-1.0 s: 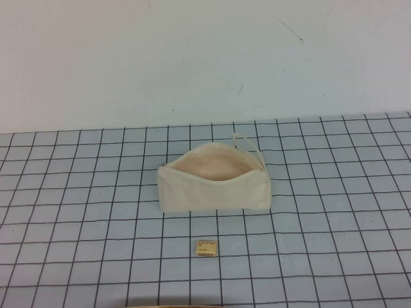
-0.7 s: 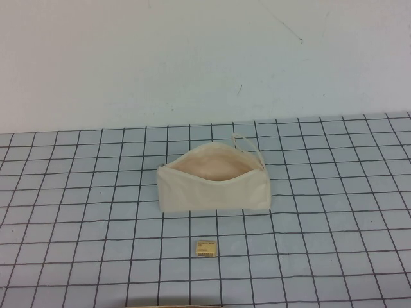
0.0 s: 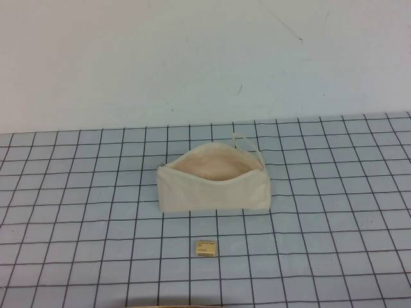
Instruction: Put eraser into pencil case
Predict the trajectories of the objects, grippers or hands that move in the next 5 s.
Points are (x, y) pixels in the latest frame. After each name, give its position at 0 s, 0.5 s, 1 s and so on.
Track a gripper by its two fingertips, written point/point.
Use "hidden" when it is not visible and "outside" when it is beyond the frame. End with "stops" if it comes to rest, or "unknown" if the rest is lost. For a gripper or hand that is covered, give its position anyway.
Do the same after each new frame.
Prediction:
small yellow eraser: (207, 248) (207, 248) (207, 248) (207, 248) (207, 248) (207, 248) (207, 248) (207, 248) (207, 248) (209, 201) (211, 166)
robot's right gripper: outside outside outside outside (331, 219)/(331, 219) (218, 242)/(218, 217) (206, 255)/(205, 229) (204, 254)/(206, 229) (209, 263)/(210, 240) (219, 229)/(222, 217) (223, 167)/(228, 155)

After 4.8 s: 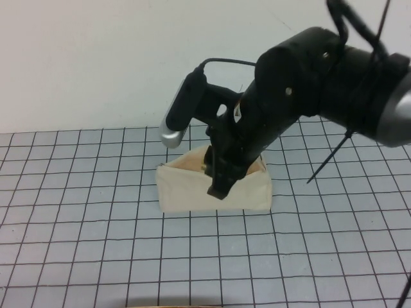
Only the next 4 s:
robot's right gripper: (213, 173)/(218, 160) (217, 167)/(224, 151) (244, 141)/(247, 138) (335, 164)/(335, 164) outside outside outside outside outside

